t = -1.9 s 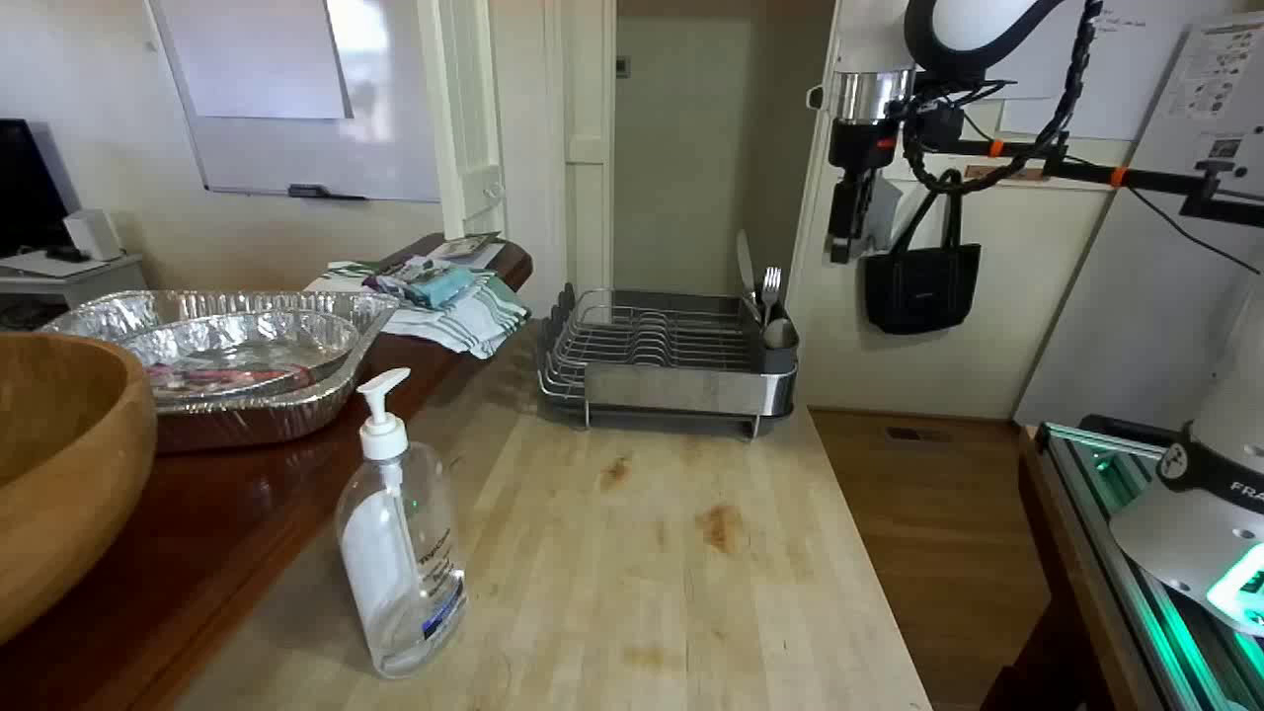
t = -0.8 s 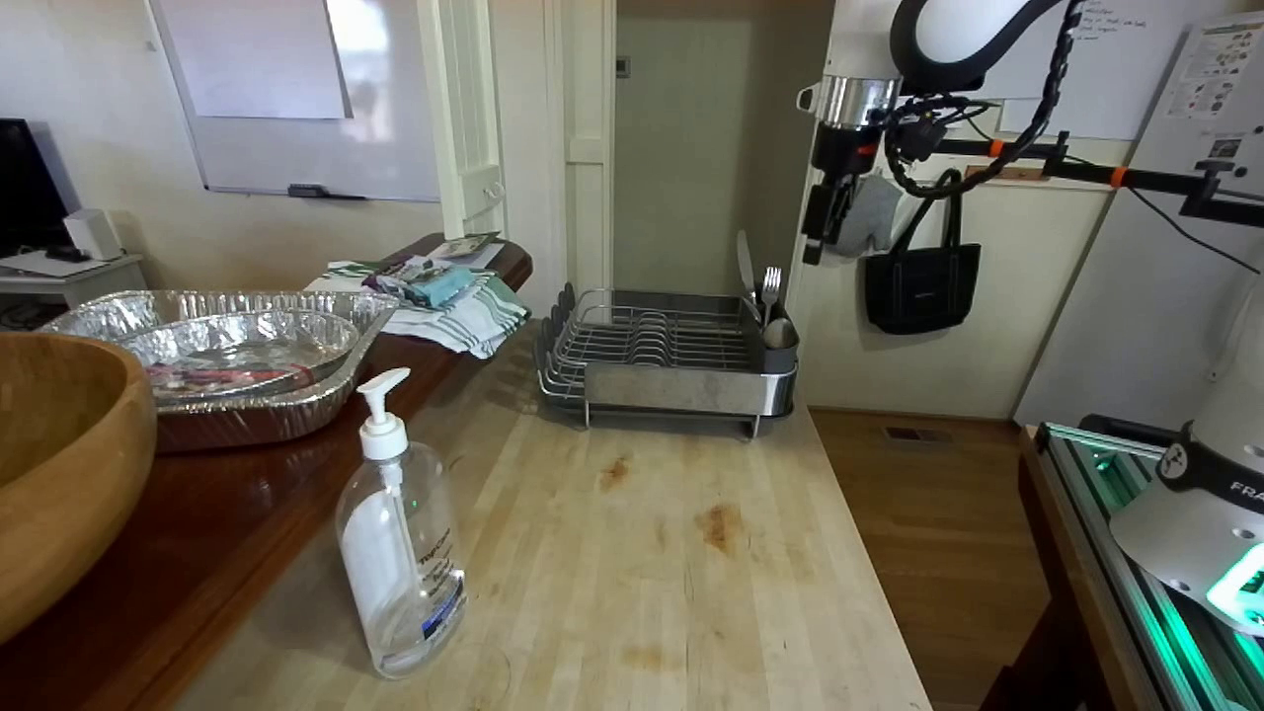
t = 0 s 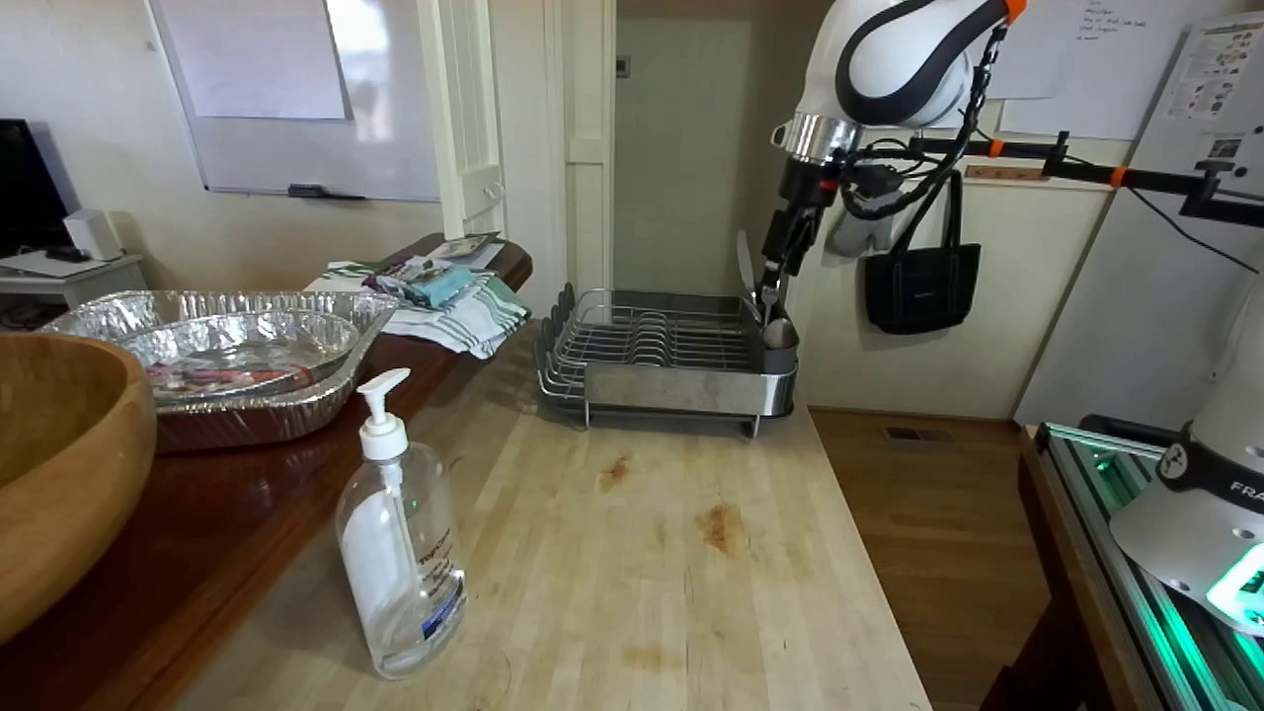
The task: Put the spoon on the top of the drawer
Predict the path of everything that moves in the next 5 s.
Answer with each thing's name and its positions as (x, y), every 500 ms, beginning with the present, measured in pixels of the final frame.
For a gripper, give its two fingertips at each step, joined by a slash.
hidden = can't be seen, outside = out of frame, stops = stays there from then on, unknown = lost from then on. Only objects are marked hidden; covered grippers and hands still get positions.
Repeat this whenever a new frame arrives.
metal spoon: (774, 361) (774, 361) (774, 361) (774, 361) (774, 361) (774, 361) (771, 353) (770, 326) (766, 299) (759, 274) (745, 270)
gripper: (789, 275)/(770, 287) (783, 294)/(770, 306) (774, 298)/(765, 312) (773, 303)/(769, 321) (776, 321)/(776, 340) (773, 339)/(772, 344) (767, 327)/(767, 330) (771, 302)/(770, 304) (778, 271)/(778, 274) (775, 242)/(775, 245) (760, 247)/(762, 250)

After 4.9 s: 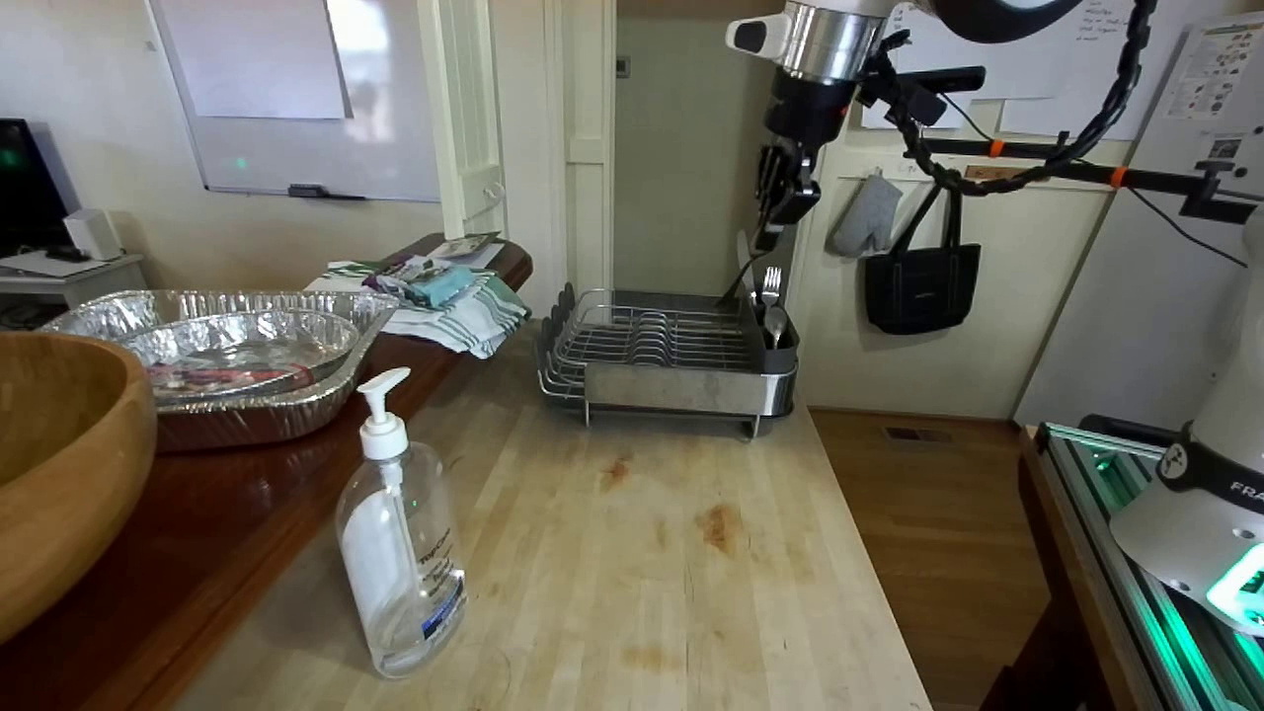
metal spoon: (747, 267) (737, 294) (720, 342) (703, 391) (689, 425) (676, 433) (669, 434) (666, 439) (666, 442) stops
gripper: (761, 245)/(763, 248) (752, 281)/(755, 285) (734, 328)/(738, 332) (717, 374)/(721, 378) (705, 420)/(708, 423) (685, 424)/(688, 428) (674, 432)/(677, 436) (663, 448)/(665, 453) stops

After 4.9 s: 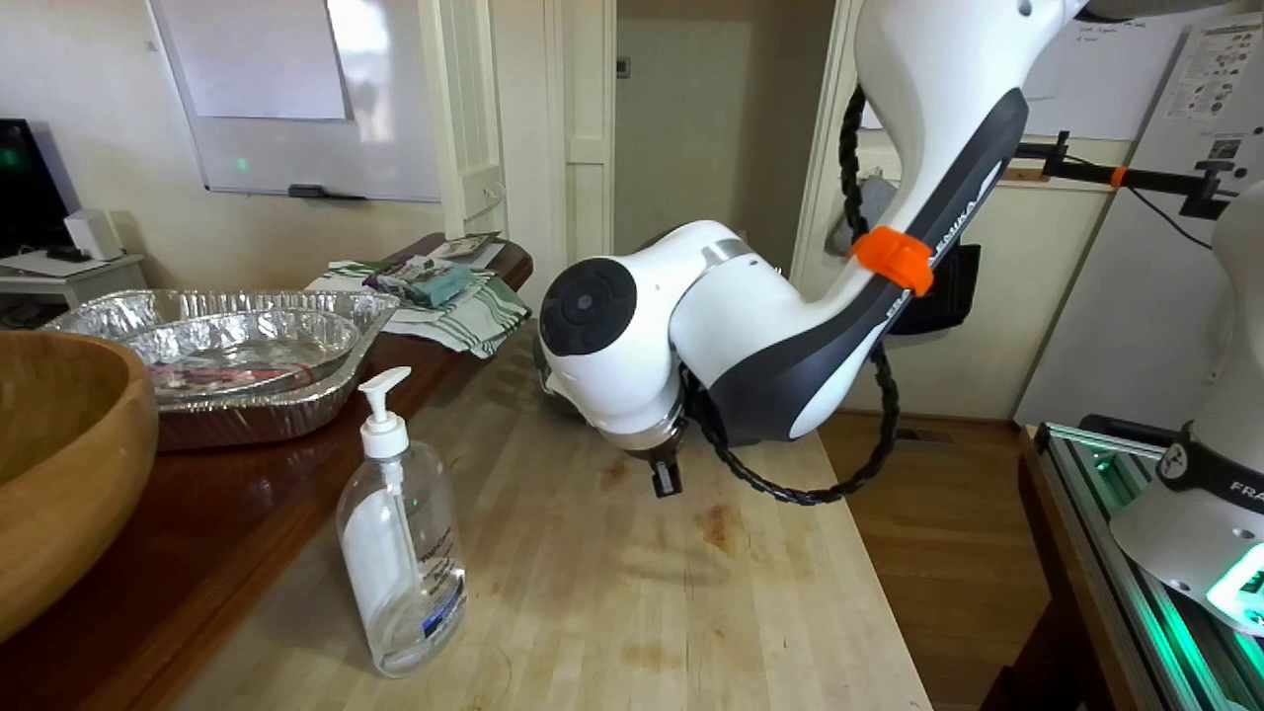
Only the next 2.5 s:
gripper: (665, 456)/(666, 461) (676, 486)/(679, 499) (673, 478)/(679, 500) (651, 466)/(665, 527) (650, 421)/(655, 485) (689, 337)/(684, 386)

